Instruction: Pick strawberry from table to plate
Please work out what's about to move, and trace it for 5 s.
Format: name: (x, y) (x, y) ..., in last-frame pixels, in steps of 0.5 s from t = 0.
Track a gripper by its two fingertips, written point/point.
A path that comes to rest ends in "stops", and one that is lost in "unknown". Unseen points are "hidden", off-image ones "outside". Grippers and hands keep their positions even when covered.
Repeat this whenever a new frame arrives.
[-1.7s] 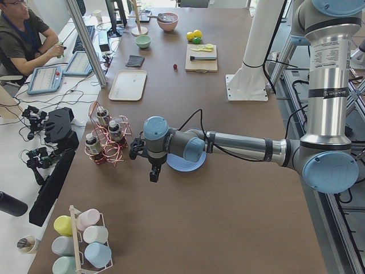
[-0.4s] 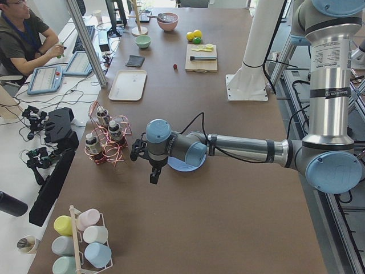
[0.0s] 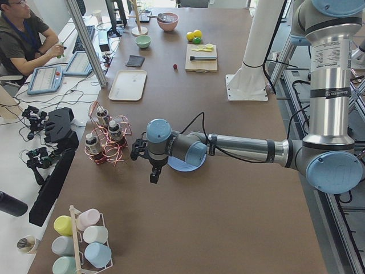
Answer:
blue plate: (186, 154) (186, 154) (186, 154) (186, 154) (186, 154) (185, 153) (181, 151) (179, 149) (179, 128) (179, 107) (183, 95)
robot's left gripper: (156, 180)/(161, 163) (156, 180)/(162, 163) (157, 181)/(163, 164) (159, 178)/(165, 161) (163, 180)/(168, 164) (168, 176)/(172, 162) (171, 171)/(173, 166) (174, 167)/(174, 166) (174, 152)/(174, 151) (179, 124)/(179, 123) (185, 102)/(185, 101)
robot's right gripper: (180, 9)/(178, 4) (180, 9)/(178, 4) (180, 9)/(178, 5) (179, 9)/(177, 5) (179, 9)/(177, 6) (178, 11)/(176, 8) (178, 11)/(176, 8) (178, 11)/(175, 8) (173, 13)/(171, 9) (173, 22)/(172, 19) (173, 36)/(174, 32)

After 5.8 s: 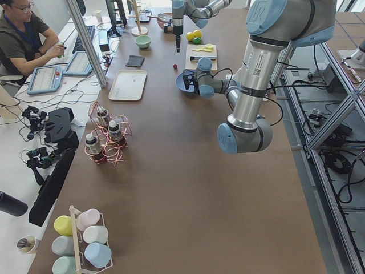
red strawberry: (175, 67) (175, 67) (175, 67) (175, 67) (175, 66) (174, 65) (178, 67) (187, 72) (191, 78) (193, 83) (193, 83)
robot's left gripper: (196, 93)/(195, 93) (196, 95)/(195, 95) (196, 95)/(195, 95) (196, 96)/(195, 93) (196, 98)/(194, 90) (196, 95)/(194, 87) (189, 98)/(188, 90) (178, 112)/(178, 104) (172, 121)/(172, 113) (171, 126)/(172, 117) (172, 127)/(172, 118)
robot's right gripper: (178, 53)/(178, 48) (180, 58)/(179, 53) (179, 62)/(178, 57) (175, 66)/(175, 61) (175, 68)/(175, 64) (175, 67)/(175, 65) (176, 64)/(176, 62) (186, 73)/(186, 71) (193, 82)/(192, 80) (194, 84)/(194, 82) (194, 85)/(194, 82)

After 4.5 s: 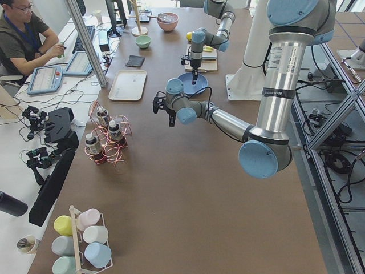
robot's left gripper: (171, 126)/(172, 117) (172, 127)/(172, 118) (171, 126)/(172, 117) (170, 125)/(171, 116) (159, 127)/(161, 117) (145, 146)/(149, 135) (145, 167)/(151, 152) (153, 179)/(158, 160) (154, 181)/(159, 163) (158, 185)/(162, 166) (159, 186)/(163, 167)
robot's right gripper: (194, 84)/(194, 82) (194, 85)/(194, 82) (194, 85)/(193, 82) (191, 83)/(191, 77) (178, 57)/(179, 52) (171, 30)/(170, 25) (177, 9)/(174, 5) (180, 1)/outside stops

